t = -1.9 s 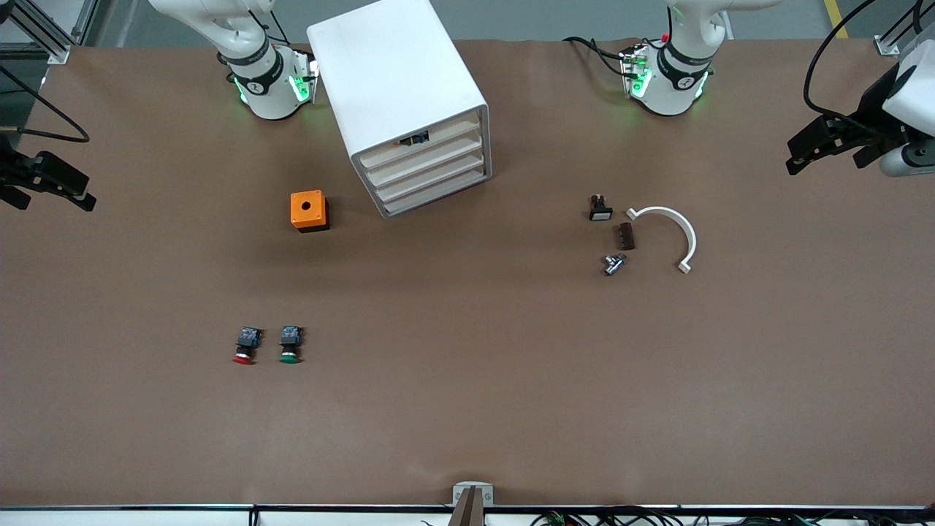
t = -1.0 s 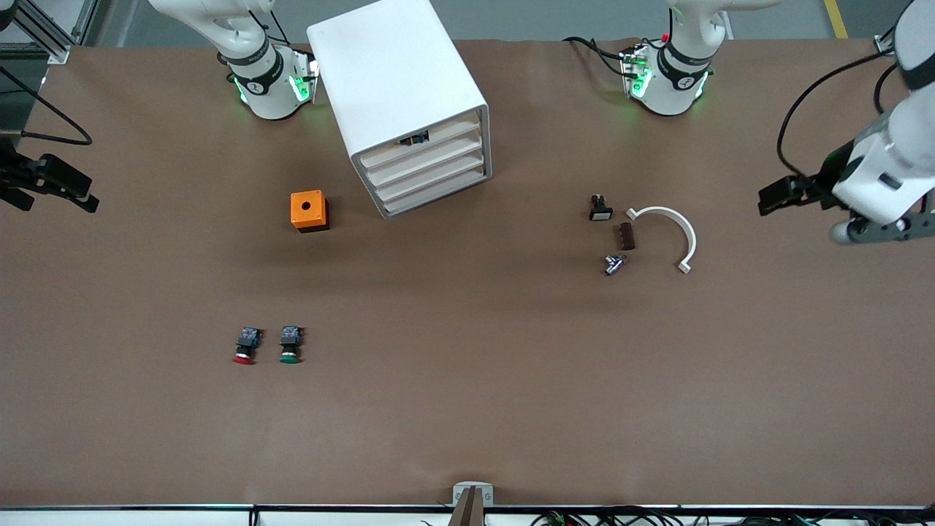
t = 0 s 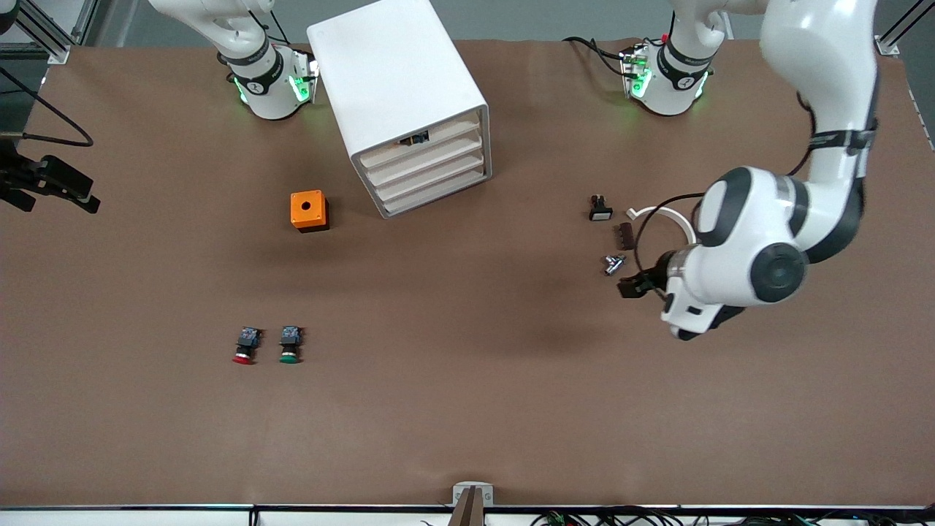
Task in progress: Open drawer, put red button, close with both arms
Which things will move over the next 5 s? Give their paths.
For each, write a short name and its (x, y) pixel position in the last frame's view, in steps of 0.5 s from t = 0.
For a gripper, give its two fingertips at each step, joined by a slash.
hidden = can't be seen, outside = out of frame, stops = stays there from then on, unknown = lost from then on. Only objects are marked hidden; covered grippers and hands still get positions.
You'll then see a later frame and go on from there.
red push button: (247, 345) (247, 345) (247, 345) (247, 345) (247, 345) (245, 345) (243, 348) (232, 353) (244, 332) (308, 285) (392, 234)
white cabinet drawer: (411, 124) (411, 124) (411, 124) (411, 124) (411, 124) (411, 124) (411, 124) (424, 154) (434, 177) (438, 185) (440, 190)
robot's left gripper: (622, 282)/(661, 261) (546, 274)/(575, 244) (499, 246)/(512, 208) (472, 229)/(469, 193) (452, 190)/(447, 168) (441, 169)/(437, 152) (435, 156)/(433, 152) (449, 187)/(448, 182) (460, 211)/(459, 207) (468, 228)/(466, 220) (479, 253)/(473, 223)
robot's right gripper: (35, 207)/(95, 208) (39, 209)/(98, 210) (102, 238)/(156, 237) (176, 289)/(219, 290) (224, 321)/(260, 326) (241, 325)/(275, 332) (249, 329)/(263, 332) (240, 339)/(254, 342) (248, 309)/(264, 316) (333, 242)/(349, 254) (419, 206)/(429, 222)

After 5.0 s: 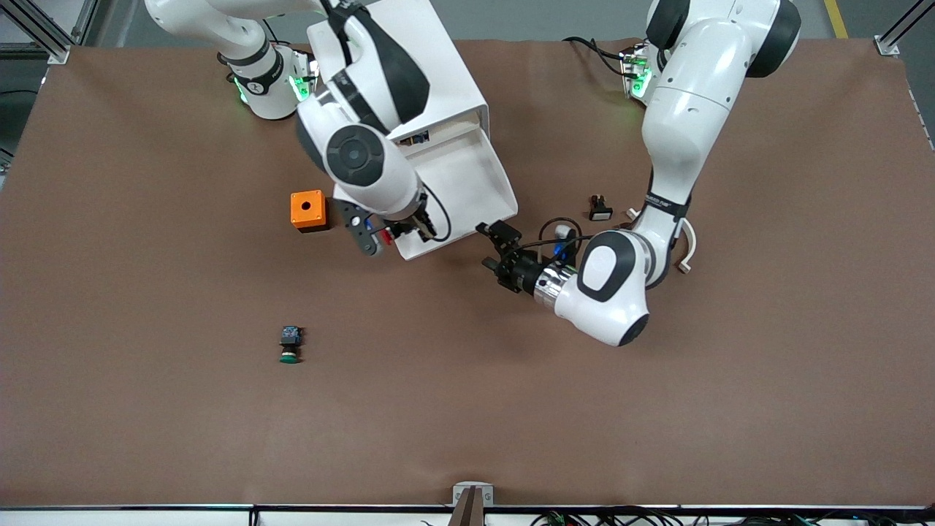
red push button: (400, 229) (439, 219) (447, 222) (447, 222) (447, 222) (447, 222) (442, 212) hidden hidden hidden (418, 158)
white cabinet drawer: (440, 190) (440, 190) (440, 190) (440, 190) (440, 190) (440, 190) (436, 181) (424, 155) (413, 130) stops
robot's left gripper: (483, 257)/(477, 226) (535, 279)/(530, 240) (571, 294)/(578, 248) (570, 304)/(595, 265) (521, 304)/(552, 273) (474, 274)/(508, 250) (447, 250)/(483, 232) (420, 213)/(456, 197) (404, 188)/(439, 172) (413, 203)/(448, 184) (489, 285)/(522, 259)
robot's right gripper: (426, 205)/(436, 221) (470, 200)/(476, 215) (464, 195)/(477, 232) (328, 222)/(356, 259) (185, 249)/(227, 263) (112, 235)/(167, 243) (64, 225)/(122, 228) (58, 223)/(116, 226) (59, 219)/(117, 222) (51, 220)/(109, 224) (51, 221)/(109, 224)

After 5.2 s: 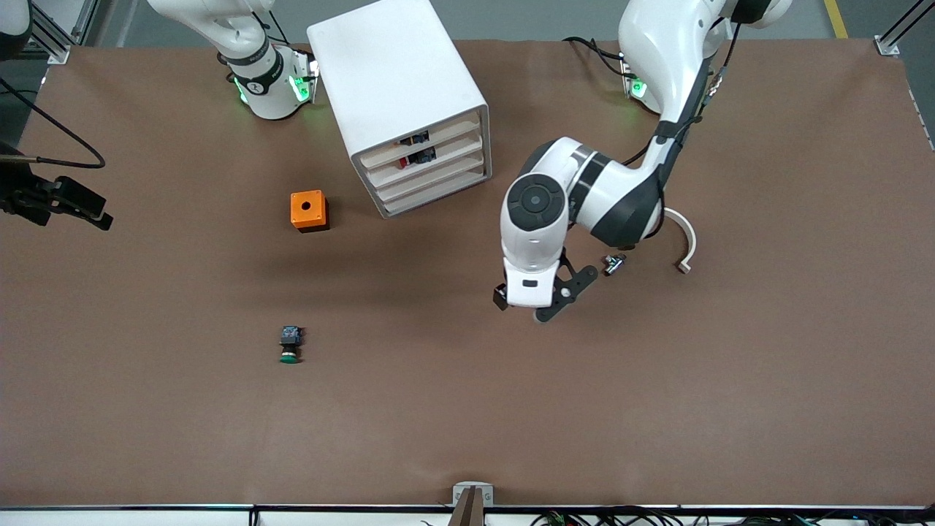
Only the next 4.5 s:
robot's left gripper: (511, 300)/(544, 271) (556, 324)/(590, 295) (596, 340)/(633, 311) (609, 337)/(648, 307) (699, 316)/(744, 288) (757, 259)/(812, 238) (801, 220)/(862, 206) (806, 174)/(866, 163) (773, 161)/(833, 153) (775, 159)/(836, 154)

